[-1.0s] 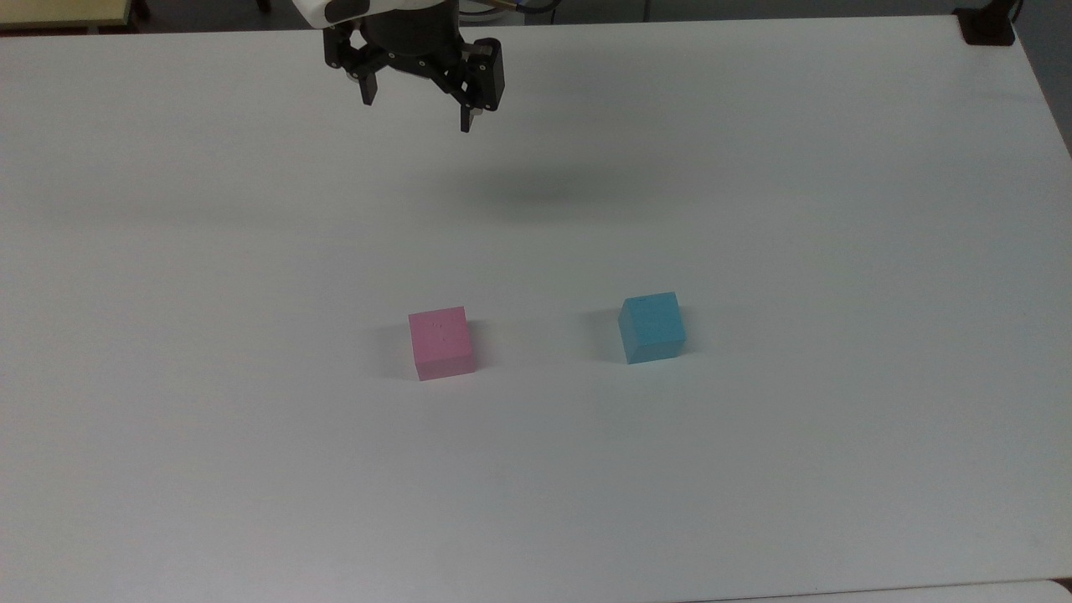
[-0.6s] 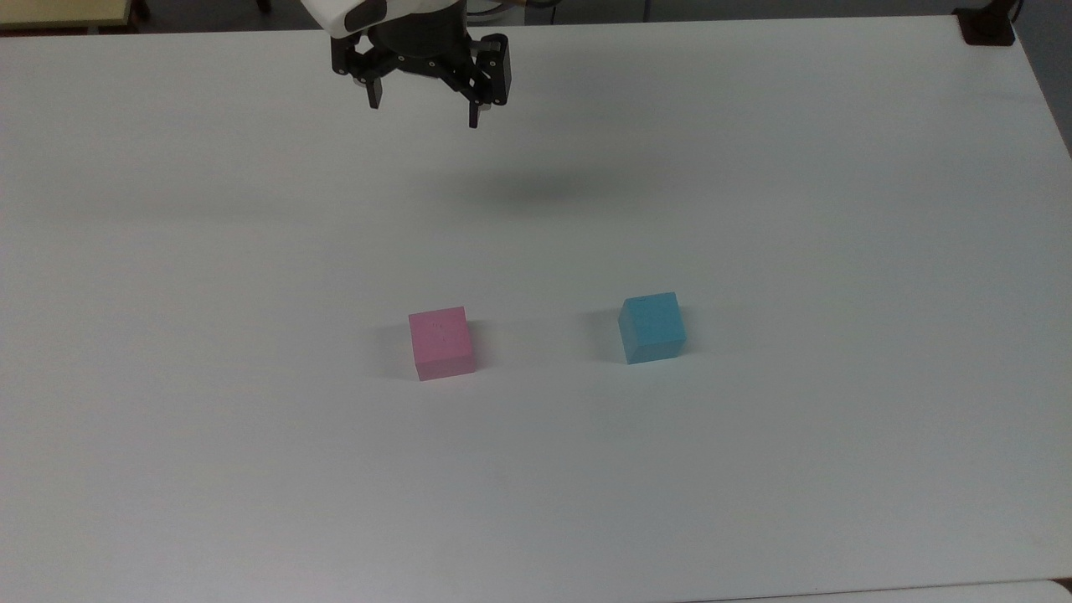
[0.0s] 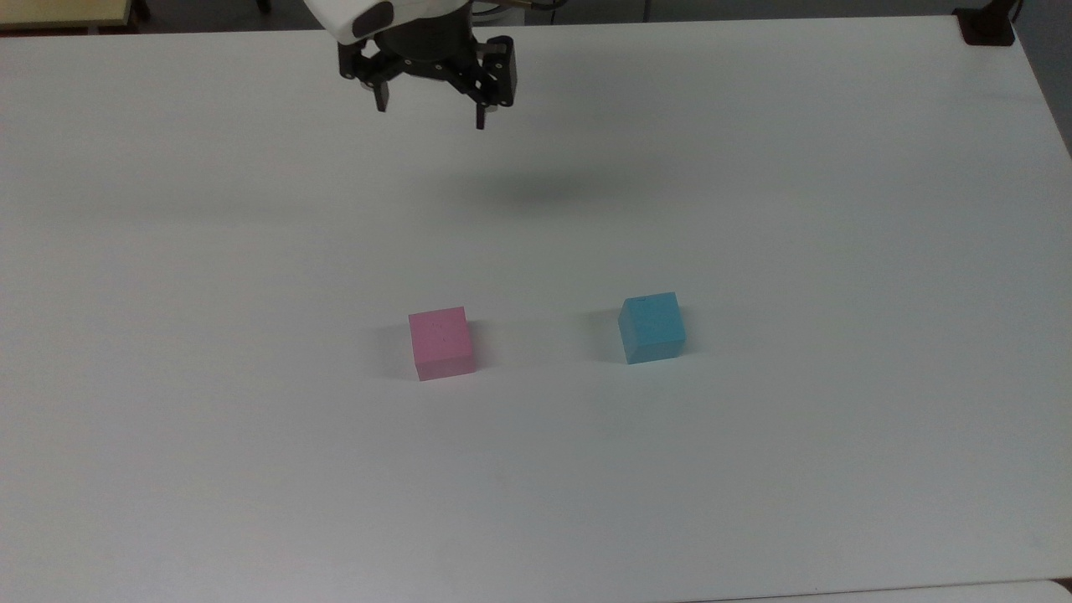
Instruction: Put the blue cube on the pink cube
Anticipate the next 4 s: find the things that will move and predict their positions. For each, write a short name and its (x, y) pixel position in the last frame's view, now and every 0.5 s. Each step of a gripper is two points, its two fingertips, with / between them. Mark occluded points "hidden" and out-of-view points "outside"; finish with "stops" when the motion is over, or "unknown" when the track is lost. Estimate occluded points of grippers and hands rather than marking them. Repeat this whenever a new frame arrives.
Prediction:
blue cube: (652, 328) (652, 328) (652, 328) (652, 328) (630, 308) (495, 293) (412, 303) (440, 319) (440, 322)
gripper: (389, 106)/(477, 123) (533, 213)/(617, 212) (617, 284)/(693, 284) (617, 320)/(688, 321) (633, 327)/(682, 329) (417, 290)/(472, 291) (387, 302)/(439, 301) (421, 322)/(471, 319) (413, 324)/(471, 322)

